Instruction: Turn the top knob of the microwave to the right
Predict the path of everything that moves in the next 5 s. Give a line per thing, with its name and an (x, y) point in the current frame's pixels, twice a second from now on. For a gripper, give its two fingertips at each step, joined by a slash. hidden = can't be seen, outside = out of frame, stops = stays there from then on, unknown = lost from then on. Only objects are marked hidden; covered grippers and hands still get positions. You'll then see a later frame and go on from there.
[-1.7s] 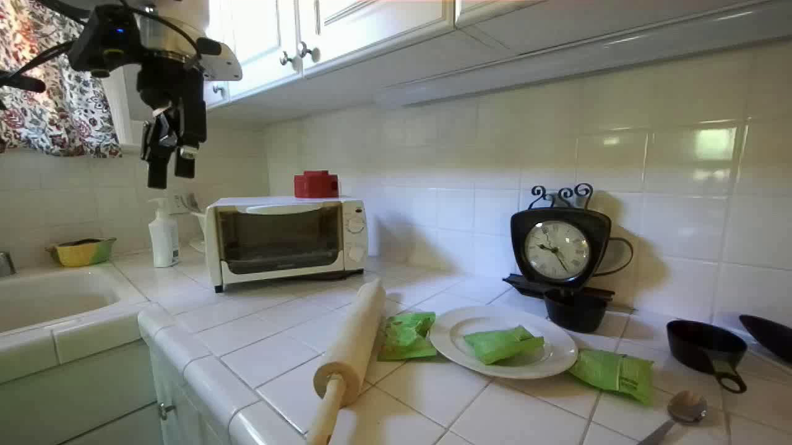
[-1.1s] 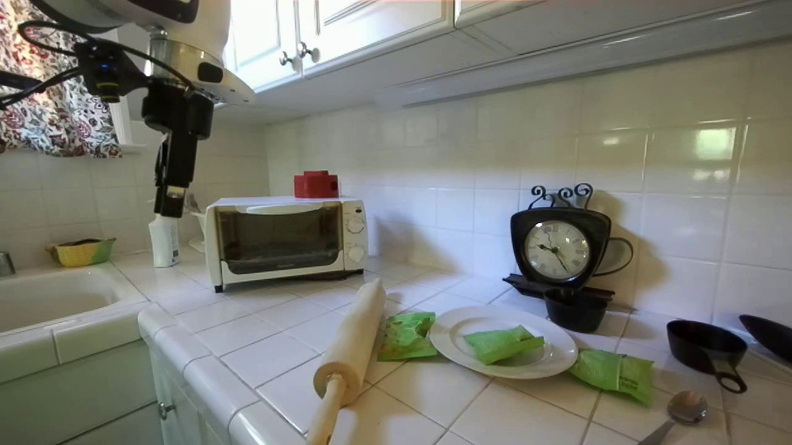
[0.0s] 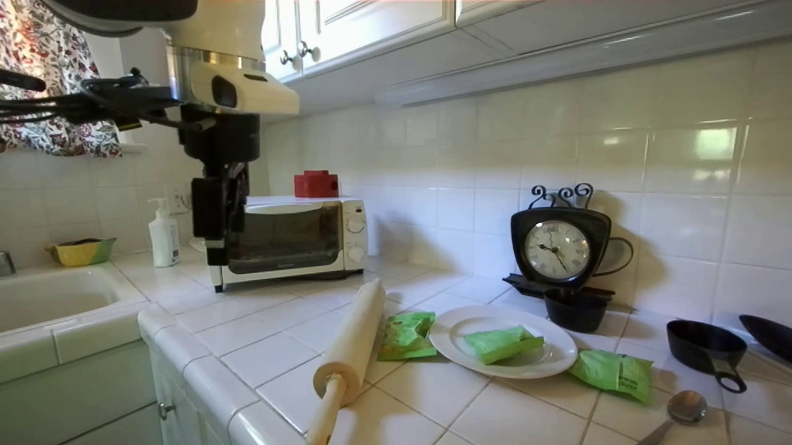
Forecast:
gripper: (221, 263)/(237, 233) (261, 276)/(289, 237) (329, 236)/(358, 197) (337, 232)/(360, 200) (317, 267)/(343, 239) (321, 270)/(343, 239) (347, 259)/(360, 224) (349, 245)/(357, 208) (340, 260)/(345, 222) (354, 254)/(357, 216) (357, 252)/(360, 214)

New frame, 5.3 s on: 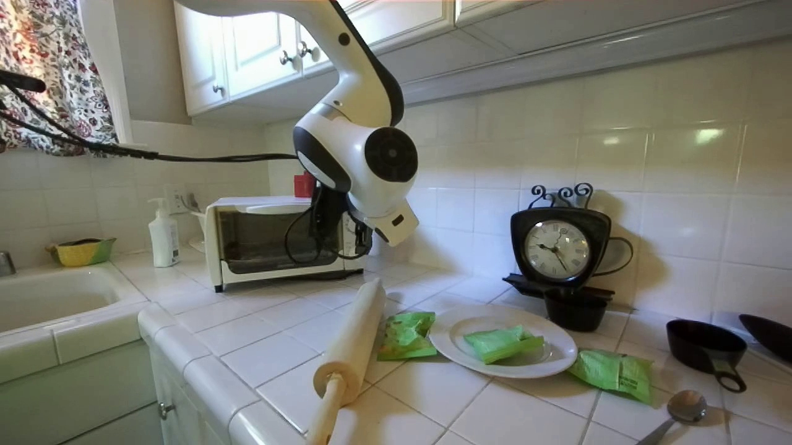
gripper: (357, 245)/(360, 208) (359, 231)/(360, 196) (349, 237)/(352, 203) (354, 241)/(357, 211) (359, 232)/(361, 215) (357, 233)/(360, 215) (356, 231)/(357, 221) (354, 233)/(357, 220) (355, 229)/(356, 225) stops

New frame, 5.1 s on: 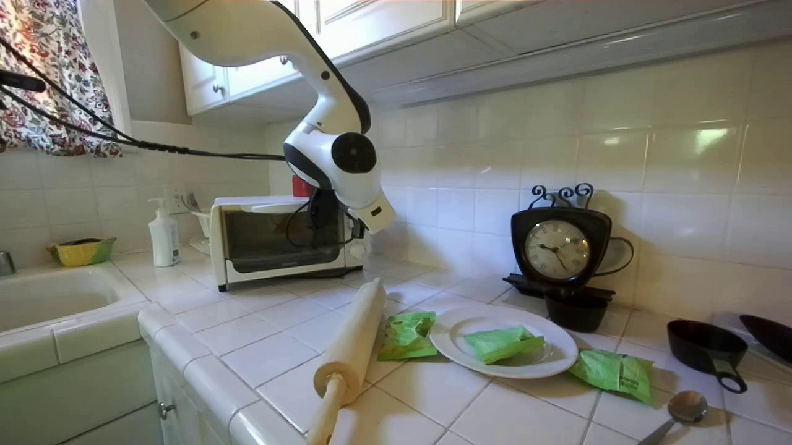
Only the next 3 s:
white toaster oven: (286, 240) (285, 240) (280, 240) (274, 241) (268, 242) stops
gripper: (359, 228)/(360, 224) (359, 228)/(359, 224) (354, 229)/(356, 225) (345, 232)/(347, 228) (339, 232)/(342, 228) (329, 228)/(339, 214) (335, 235)/(355, 207)

